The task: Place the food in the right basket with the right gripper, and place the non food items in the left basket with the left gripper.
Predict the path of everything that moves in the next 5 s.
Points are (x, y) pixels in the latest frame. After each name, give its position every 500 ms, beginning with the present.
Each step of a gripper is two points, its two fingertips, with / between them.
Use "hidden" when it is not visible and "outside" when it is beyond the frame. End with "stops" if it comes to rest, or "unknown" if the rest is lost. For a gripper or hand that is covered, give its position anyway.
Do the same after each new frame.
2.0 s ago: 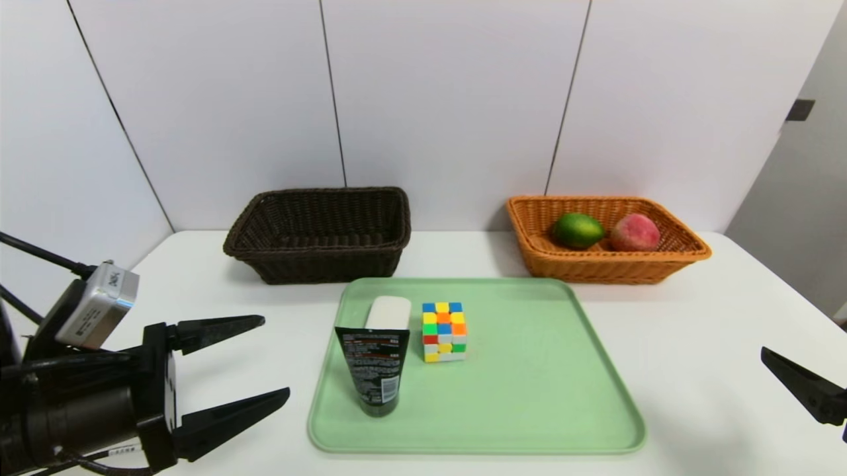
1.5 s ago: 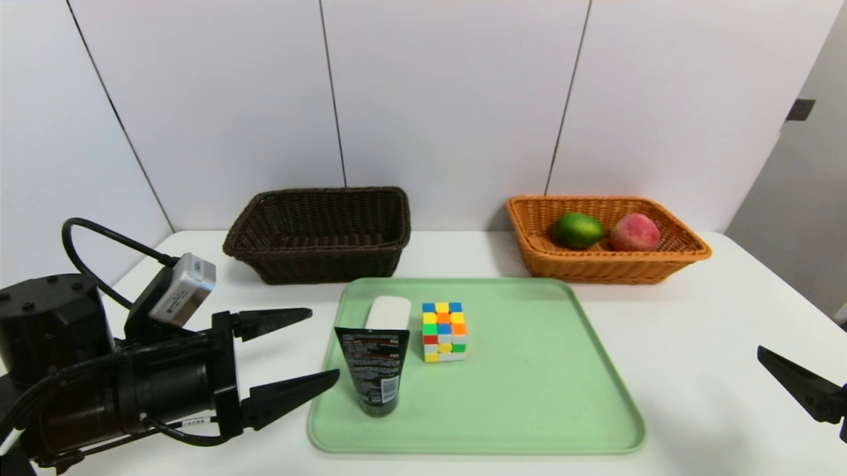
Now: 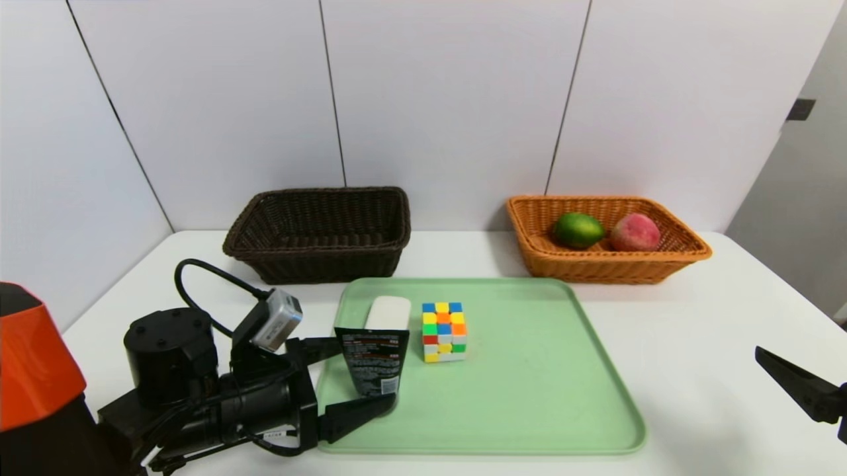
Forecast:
black cosmetic tube: (373, 369) (373, 369) (373, 369) (373, 368) (372, 362) (374, 357) (378, 343) (383, 329) (386, 309) (373, 246) (356, 188)
robot's left gripper: (361, 345)/(393, 393) (364, 353)/(395, 400) (367, 347)/(399, 392) (371, 353)/(394, 387) (376, 361)/(386, 377) (375, 350)/(383, 361) (371, 333)/(373, 335) (371, 316)/(372, 317) (370, 282)/(371, 283) (354, 218)/(355, 218) (335, 160)/(336, 160)
robot's right gripper: (762, 342)/outside (760, 343)/outside (757, 346)/(846, 328) (757, 347)/(846, 328) (757, 347)/(845, 328) (753, 351)/(840, 331) (751, 357)/(838, 337) (751, 357)/(838, 337) (752, 357)/(839, 337) (752, 362)/(839, 342) (752, 367)/(838, 348)

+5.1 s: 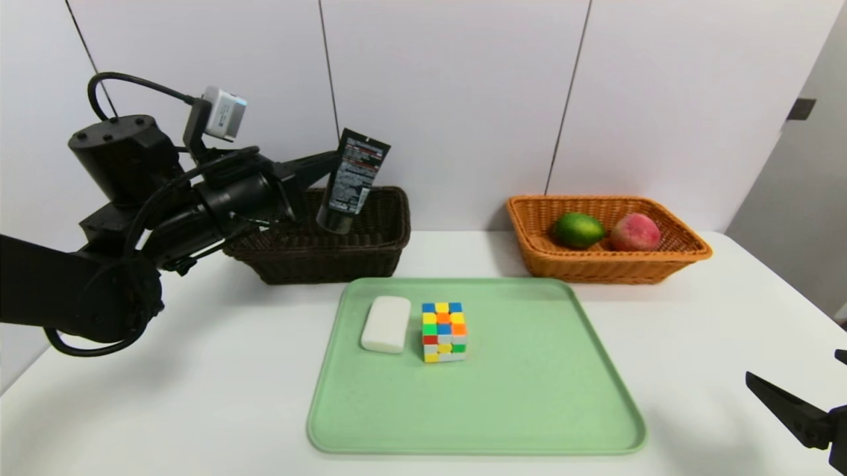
black cosmetic tube: (353, 180) (352, 190) (351, 201) (351, 209) (350, 210) (357, 210) (364, 212) stops
robot's left gripper: (336, 156)/(337, 157) (339, 148)/(340, 149) (336, 167)/(337, 167) (336, 199)/(337, 199) (336, 199)/(336, 199) (331, 196)/(332, 197) (319, 178)/(337, 186) (302, 146)/(335, 155) (288, 150)/(328, 158) (330, 195)/(375, 213) (388, 236)/(436, 274)
robot's right gripper: (752, 368)/(838, 348) (751, 370)/(837, 351) (749, 373)/(835, 354) (748, 377)/(833, 359) (748, 378)/(833, 360) (746, 381)/(830, 362) (746, 382)/(829, 363) (745, 382)/(829, 363) (749, 375)/(833, 356) (758, 375)/(845, 355) (762, 369)/outside

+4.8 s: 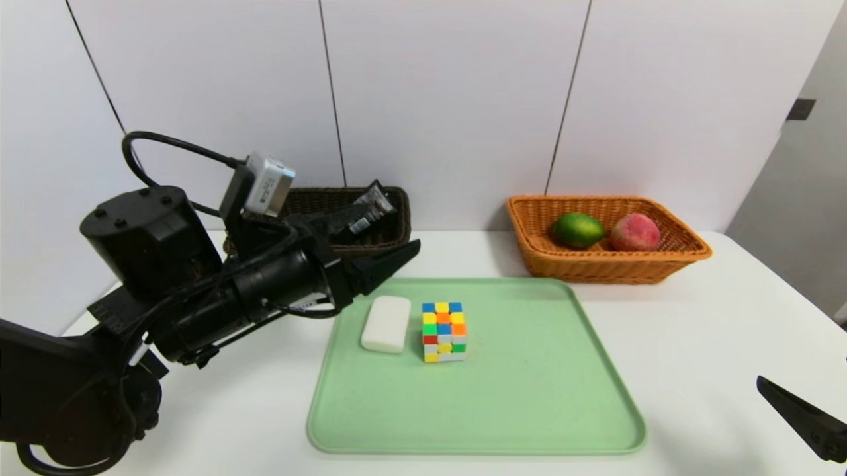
robot's left gripper: (370, 214)/(419, 245) (410, 255)/(459, 299) (429, 287)/(476, 332) (431, 302)/(475, 346) (426, 282)/(471, 320) (424, 284)/(467, 321) (426, 287)/(468, 327) (427, 296)/(468, 335) (427, 298)/(468, 337) (427, 301)/(467, 340) (426, 307)/(467, 345)
robot's right gripper: (763, 372)/outside (761, 369)/(845, 347) (766, 351)/outside (759, 338)/(837, 317) (759, 340)/(837, 318) (757, 343)/(833, 323) (751, 348)/(825, 326) stops

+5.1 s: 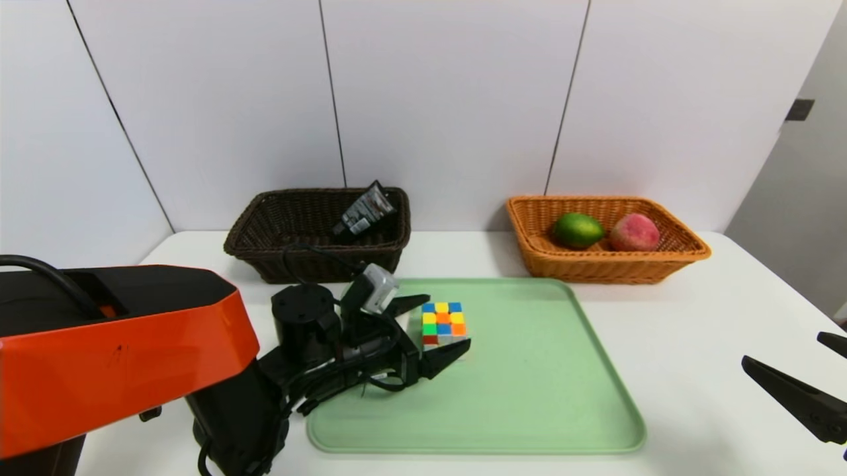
Rubik's cube: (443, 332) (447, 331) (445, 327) (429, 300) (384, 245) (340, 190) (315, 194) (290, 203) (292, 204) (297, 218) (300, 225)
robot's left gripper: (427, 312)/(466, 350) (433, 318)/(456, 341) (432, 317)/(453, 336) (417, 281)/(439, 299) (391, 224)/(413, 238) (324, 172)/(346, 179) (290, 167)/(311, 173) (277, 189)/(297, 195) (282, 188)/(300, 195) (289, 210)/(307, 217) (293, 211)/(310, 219)
robot's right gripper: (749, 352)/(821, 330) (747, 355)/(819, 332) (747, 356)/(818, 334) (744, 362)/(815, 340) (743, 366)/(814, 343) (743, 366)/(813, 341) (743, 369)/(814, 343) (746, 374)/(816, 348) (751, 381)/(822, 354) stops

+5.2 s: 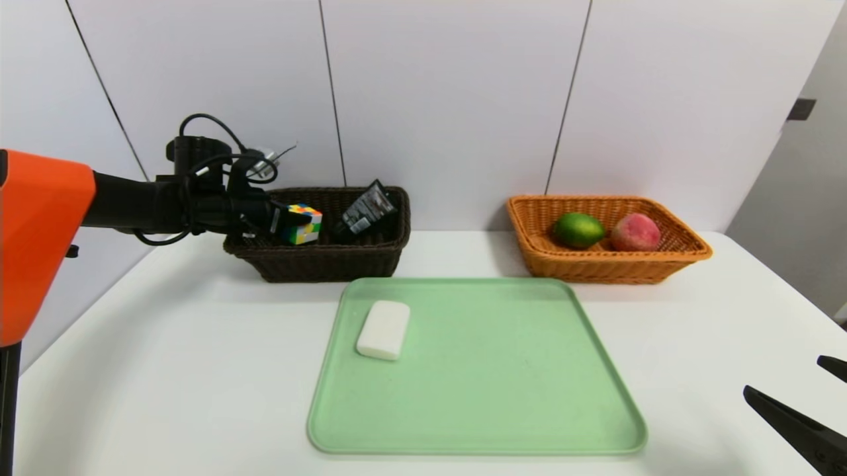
robot's left gripper: (292, 212)/(309, 220) (292, 207)/(310, 214) (295, 191)/(296, 191) (281, 176)/(282, 176) (274, 178)/(275, 179) (260, 233)/(261, 233) (239, 238)/(264, 258) (235, 239)/(273, 271) (272, 277)/(310, 320) (293, 289)/(336, 334) (288, 251)/(335, 293)
robot's right gripper: (751, 381)/(822, 354) (750, 382)/(821, 355) (751, 382)/(821, 355) (751, 383)/(822, 355) (754, 391)/(825, 361) (759, 391)/(832, 359) (768, 403)/(841, 369) (773, 395)/(846, 360) (769, 339)/(843, 310) (749, 228)/(824, 208) (731, 224)/(805, 206)

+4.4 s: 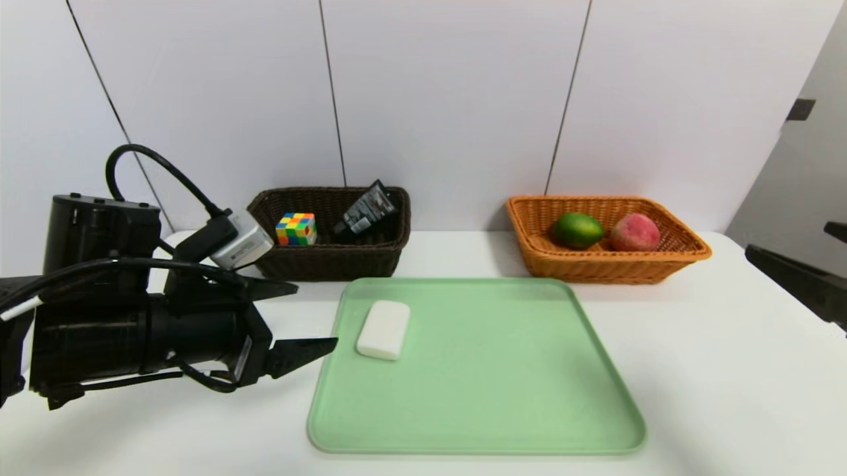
robot's left gripper: (291, 292)/(332, 338) (292, 258)/(338, 301) (295, 305)/(345, 358) (332, 294)/(386, 340) (351, 294)/(405, 332) (353, 297)/(404, 332) (357, 298)/(407, 332) (358, 303)/(408, 336) (363, 307)/(411, 339) (369, 307)/(409, 334) (376, 312)/(403, 330)
robot's right gripper: (755, 241)/(830, 220) (733, 223)/(806, 205) (726, 234)/(799, 215) (725, 248)/(797, 229) (724, 254)/(795, 234) (720, 257)/(791, 238) (712, 260)/(782, 240) (707, 260)/(776, 242) (704, 261)/(772, 243) stops

